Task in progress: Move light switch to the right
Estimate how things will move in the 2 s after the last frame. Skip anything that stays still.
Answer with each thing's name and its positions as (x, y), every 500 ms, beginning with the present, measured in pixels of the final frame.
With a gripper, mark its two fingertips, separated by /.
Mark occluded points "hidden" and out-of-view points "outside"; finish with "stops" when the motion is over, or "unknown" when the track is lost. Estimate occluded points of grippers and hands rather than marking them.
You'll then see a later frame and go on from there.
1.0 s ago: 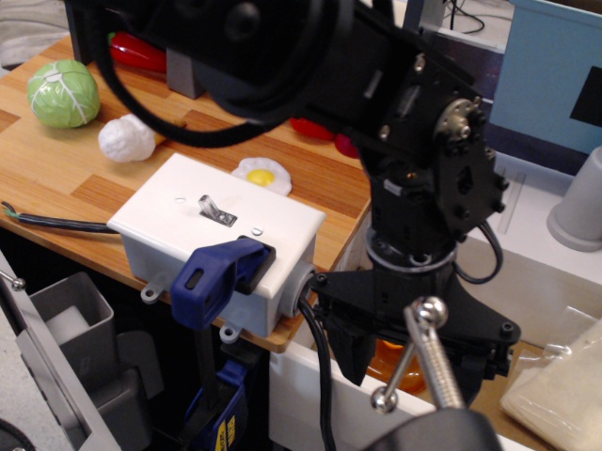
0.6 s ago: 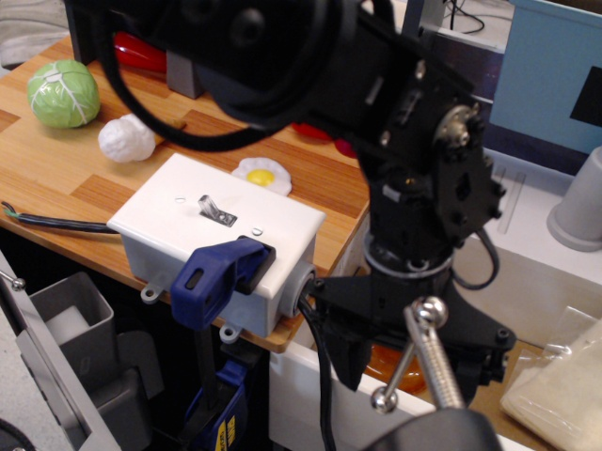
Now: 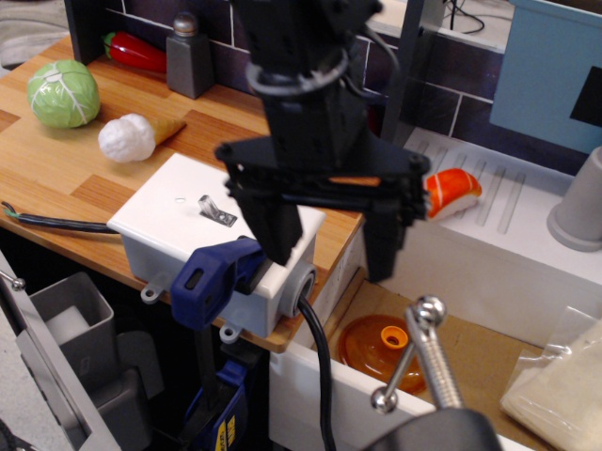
black robot gripper: (281, 263)/(378, 280) (233, 217)/(312, 241) (182, 222)/(253, 247) (179, 212)/(248, 237) (175, 202)/(243, 228)

